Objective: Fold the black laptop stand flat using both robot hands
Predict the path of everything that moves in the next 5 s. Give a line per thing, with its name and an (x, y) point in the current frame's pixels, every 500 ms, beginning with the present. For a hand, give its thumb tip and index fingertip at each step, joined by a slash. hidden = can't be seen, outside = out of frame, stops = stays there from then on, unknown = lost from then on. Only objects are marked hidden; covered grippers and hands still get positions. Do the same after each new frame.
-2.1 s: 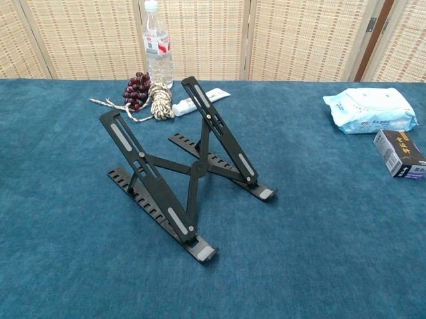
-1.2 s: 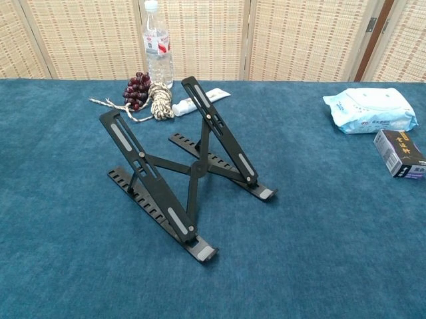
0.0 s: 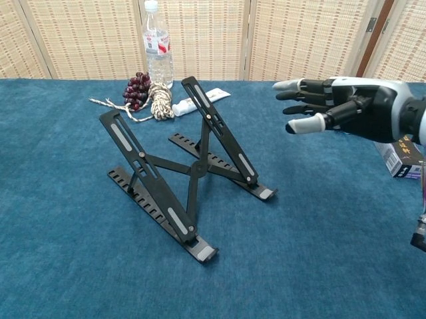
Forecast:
black folding laptop stand: (187, 173) (187, 173) (182, 180) (178, 191) (181, 193) (181, 193) (182, 192) (186, 194) (198, 204) (202, 208) (198, 204)
right robot hand: (288, 127)/(274, 86) (247, 136)/(244, 105) (226, 157)/(224, 128) (246, 165)/(236, 132) (253, 128)/(244, 99) (221, 110)/(218, 89) (219, 109)/(210, 89) (247, 109)/(220, 85) (303, 120)/(232, 82) (318, 124)/(242, 84) (276, 135)/(215, 92)

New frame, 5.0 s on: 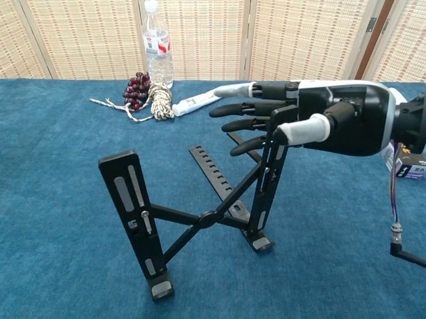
left robot hand: outside outside outside outside (0, 246)/(42, 171) (19, 285)/(95, 213) (61, 299)/(129, 228) (75, 316)/(142, 242) (81, 318)/(150, 247) (53, 270)/(118, 200) (13, 229)/(55, 159)
right robot hand: (276, 135)/(215, 92) (269, 174)/(211, 129) (287, 192)/(226, 147) (299, 141)/(241, 103) (328, 73)/(265, 45) (337, 92)/(271, 59) (345, 105)/(278, 70) (356, 106)/(288, 72) (362, 108)/(292, 74) (341, 130)/(282, 84) (309, 142)/(260, 98)

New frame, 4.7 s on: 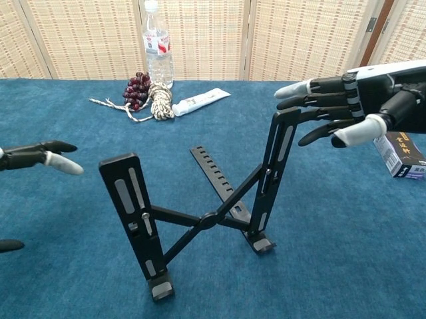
black folding laptop stand: (200, 206) (198, 204) (190, 197) (186, 207) (186, 216) (186, 216) (186, 216) (188, 216) (190, 216) (187, 213) (181, 208)
left robot hand: (23, 245)/(82, 171) (6, 218)/(37, 150) (0, 206)/(22, 142) (13, 199)/(51, 140) (55, 195)/(100, 142) (93, 194)/(134, 144) (115, 194)/(151, 145) (124, 193)/(157, 144) (127, 193)/(160, 144) (132, 193)/(164, 145) (137, 194)/(170, 145)
right robot hand: (333, 140)/(276, 95) (293, 143)/(249, 99) (261, 124)/(240, 80) (263, 110)/(245, 45) (294, 133)/(253, 50) (301, 171)/(244, 93) (289, 201)/(228, 133) (273, 217)/(213, 152) (262, 221)/(204, 157) (250, 218)/(194, 153) (232, 217)/(178, 150)

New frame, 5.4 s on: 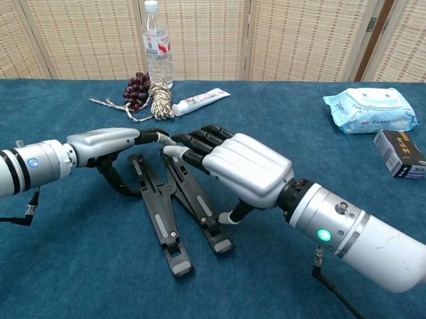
black folding laptop stand: (176, 206) (174, 207) (174, 207) (174, 207) (174, 207) (173, 207) (168, 207) stops
left robot hand: (141, 194)/(175, 145) (97, 172)/(127, 118) (50, 161)/(76, 101) (33, 159)/(57, 97) (28, 156)/(50, 94) (26, 156)/(47, 93) (23, 157)/(45, 94) (25, 158)/(46, 96) (23, 156)/(45, 93) outside outside
right robot hand: (220, 219)/(164, 150) (232, 208)/(161, 151) (241, 205)/(153, 175) (236, 215)/(147, 204) (227, 222)/(140, 219) (214, 221)/(134, 220) (194, 219)/(131, 221) (189, 221)/(140, 223) (195, 199)/(125, 187) (281, 142)/(223, 90) (425, 103)/(389, 46)

